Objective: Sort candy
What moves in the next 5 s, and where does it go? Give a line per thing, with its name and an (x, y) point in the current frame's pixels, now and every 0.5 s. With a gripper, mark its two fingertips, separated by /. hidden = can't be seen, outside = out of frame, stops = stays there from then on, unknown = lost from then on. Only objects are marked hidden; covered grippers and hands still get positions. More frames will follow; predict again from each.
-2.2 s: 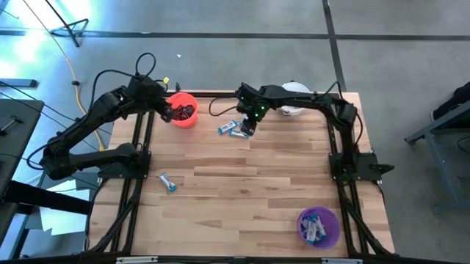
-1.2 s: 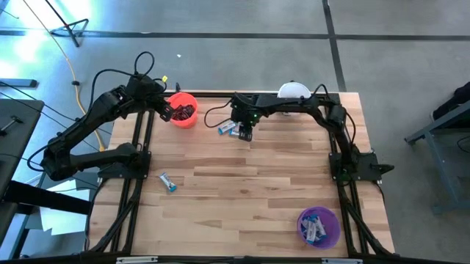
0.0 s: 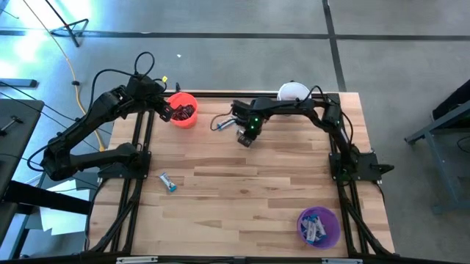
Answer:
blue and white wrapped candy: (244, 133) hidden hidden hidden hidden hidden hidden (324, 226) stops
robot's right gripper: (248, 139)/(248, 139) (260, 144)/(260, 144) (257, 174)/(257, 174) (283, 223)/(283, 223) (315, 250)/(315, 250) (329, 234)/(330, 233) (330, 231)/(337, 227) (302, 205)/(308, 201) (250, 146)/(255, 143) (237, 117)/(240, 112) (241, 114)/(246, 115)

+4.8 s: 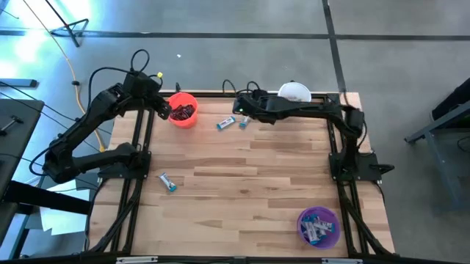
blue and white wrapped candy: (246, 119) (246, 119) (246, 119) (248, 117) (249, 120) (249, 121) (250, 116) (258, 115) (258, 139) (266, 166) (289, 198)
robot's right gripper: (247, 108)/(252, 109) (242, 115)/(246, 117) (242, 116)/(247, 117) (245, 120)/(250, 121) (250, 127)/(251, 127) (248, 126)/(248, 126) (247, 116)/(247, 116) (255, 113)/(255, 113) (256, 135)/(256, 135) (263, 164)/(263, 164) (285, 194)/(285, 194)

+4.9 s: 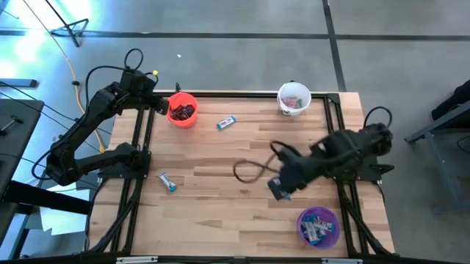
blue and white wrapped candy: (284, 193) (308, 219) (313, 221) stops
robot's left gripper: (160, 99)/(166, 101) (160, 100)/(166, 101) (163, 102)/(169, 103) (164, 102)/(170, 103) (167, 104)/(172, 107) (176, 109)/(179, 114) (175, 106)/(179, 110) (172, 100)/(177, 105) stops
robot's right gripper: (280, 187)/(280, 187) (316, 214)/(316, 214) (333, 218)/(335, 217) (320, 209)/(327, 204) (274, 146)/(280, 142) (251, 128)/(256, 125) (249, 116)/(255, 116) (225, 122)/(230, 124) (221, 123)/(225, 127) (227, 121)/(231, 125) (227, 121)/(230, 125)

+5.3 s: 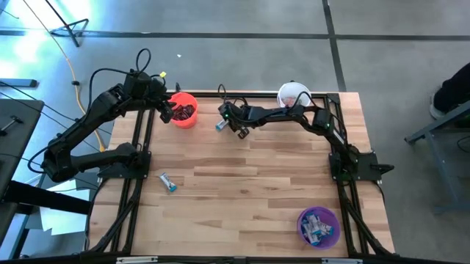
blue and white wrapped candy: (224, 123) (223, 126) (224, 128) (232, 128) (253, 134) (284, 162) (313, 205) (322, 229) (320, 233) stops
robot's left gripper: (171, 98)/(176, 103) (171, 98)/(176, 103) (171, 98)/(176, 104) (171, 98)/(175, 104) (171, 98)/(175, 104) (171, 99)/(176, 103) (171, 99)/(176, 102) (171, 100)/(176, 102) (171, 100)/(176, 102) (171, 101)/(176, 104) (170, 120)/(174, 123)
robot's right gripper: (225, 124)/(228, 128) (229, 129)/(229, 130) (226, 129)/(226, 129) (231, 125)/(231, 125) (254, 127)/(255, 127) (286, 155)/(286, 155) (314, 195)/(314, 195) (327, 220)/(327, 220) (327, 229)/(327, 229) (326, 228)/(333, 225) (294, 202)/(300, 198)

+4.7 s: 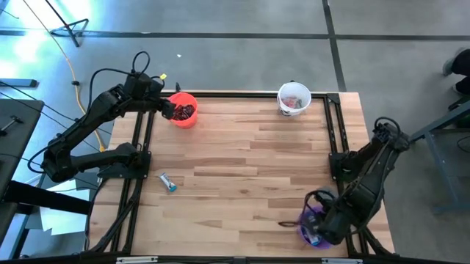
robot's left gripper: (171, 102)/(176, 105) (158, 135)/(163, 137) (163, 143)/(167, 146) (175, 162)/(180, 165) (172, 171)/(178, 171) (159, 186)/(166, 186) (161, 186)/(169, 186) (167, 190)/(174, 189) (164, 186)/(171, 185) (166, 181)/(173, 178) (162, 186)/(169, 184)
robot's right gripper: (323, 225)/(331, 222) (284, 195)/(290, 191) (281, 186)/(286, 183) (288, 186)/(293, 181) (297, 179)/(300, 173) (294, 172)/(296, 166) (292, 166)/(294, 160) stops

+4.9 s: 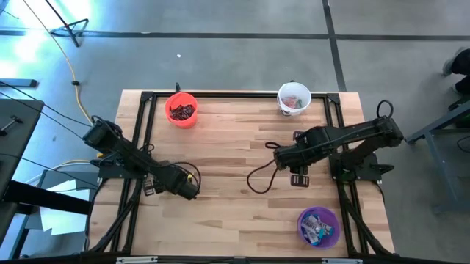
blue and white wrapped candy: hidden hidden hidden hidden hidden hidden hidden (197, 163) (200, 151) (205, 141) (209, 135)
robot's left gripper: (162, 186)/(169, 184) (161, 188)/(168, 186) (155, 196)/(162, 195) (155, 192)/(162, 190) (152, 194)/(158, 192) (156, 193)/(156, 193) (180, 184)/(180, 184) (200, 172)/(200, 172) (200, 160)/(200, 160) (206, 150)/(206, 150) (213, 144)/(213, 144)
robot's right gripper: (294, 168)/(295, 161) (293, 165)/(294, 158) (293, 165)/(294, 158) (293, 165)/(294, 158) (294, 165)/(294, 158) (294, 164)/(294, 157) (293, 164)/(293, 157) (271, 162)/(273, 156) (240, 147)/(242, 142) (218, 140)/(220, 135) (216, 139)/(217, 134)

